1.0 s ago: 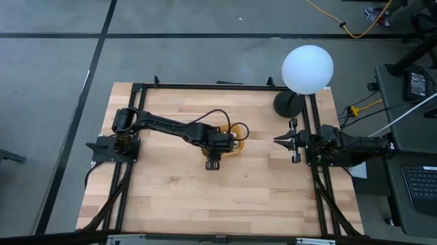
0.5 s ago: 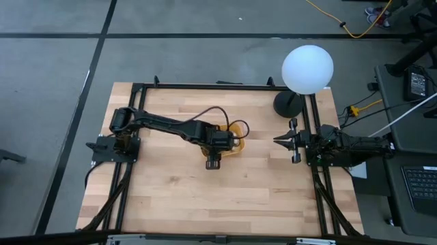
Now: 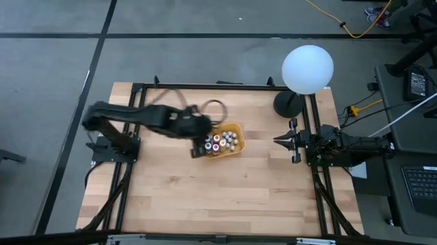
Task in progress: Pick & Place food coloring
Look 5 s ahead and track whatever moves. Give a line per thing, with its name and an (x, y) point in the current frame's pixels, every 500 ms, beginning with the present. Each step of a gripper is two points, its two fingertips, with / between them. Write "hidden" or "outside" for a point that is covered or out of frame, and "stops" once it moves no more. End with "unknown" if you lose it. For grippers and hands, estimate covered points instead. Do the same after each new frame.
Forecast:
robot's left gripper: (210, 130)/(211, 139) (184, 123)/(184, 123) (174, 129)/(174, 129) (172, 134)/(172, 134) (174, 136)/(174, 136) stops

